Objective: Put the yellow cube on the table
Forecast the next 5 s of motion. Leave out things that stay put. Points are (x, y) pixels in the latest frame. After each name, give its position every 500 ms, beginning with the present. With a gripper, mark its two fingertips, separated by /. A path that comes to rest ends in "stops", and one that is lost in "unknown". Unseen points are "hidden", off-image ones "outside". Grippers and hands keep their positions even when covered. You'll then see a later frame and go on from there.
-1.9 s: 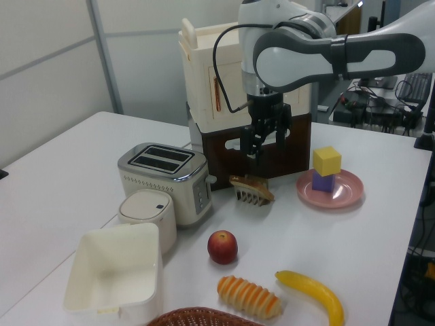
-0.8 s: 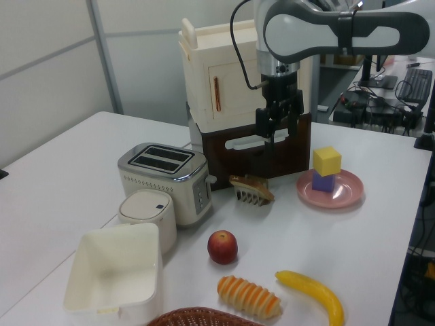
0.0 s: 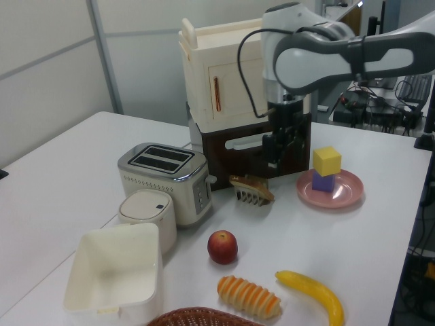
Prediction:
gripper: (297, 159)/(276, 175) (303, 151)/(282, 166) (302, 153)/(281, 168) (303, 152)/(282, 167) (321, 135)/(297, 146) (337, 132)/(312, 141) (346, 141)/(321, 150) (343, 146)/(318, 156) (340, 148)/(316, 157) (340, 145)/(316, 154) (341, 142)/(317, 151)

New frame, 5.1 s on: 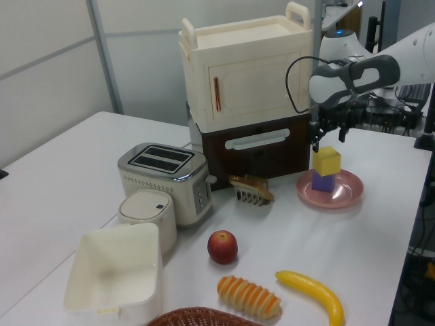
yellow cube: (327, 161) (327, 161) (327, 161) (327, 161) (327, 161) (327, 161) (326, 161) (315, 158) (284, 167) (260, 190) (258, 198)
gripper: (341, 141)/(316, 151) (333, 146)/(309, 156) (335, 150)/(311, 160) (337, 151)/(313, 160) (338, 152)/(314, 161) (338, 155)/(314, 165) (333, 158)/(319, 164) (328, 155)/(314, 161) (290, 162)/(276, 170) (262, 187)/(249, 197) (265, 192)/(252, 203)

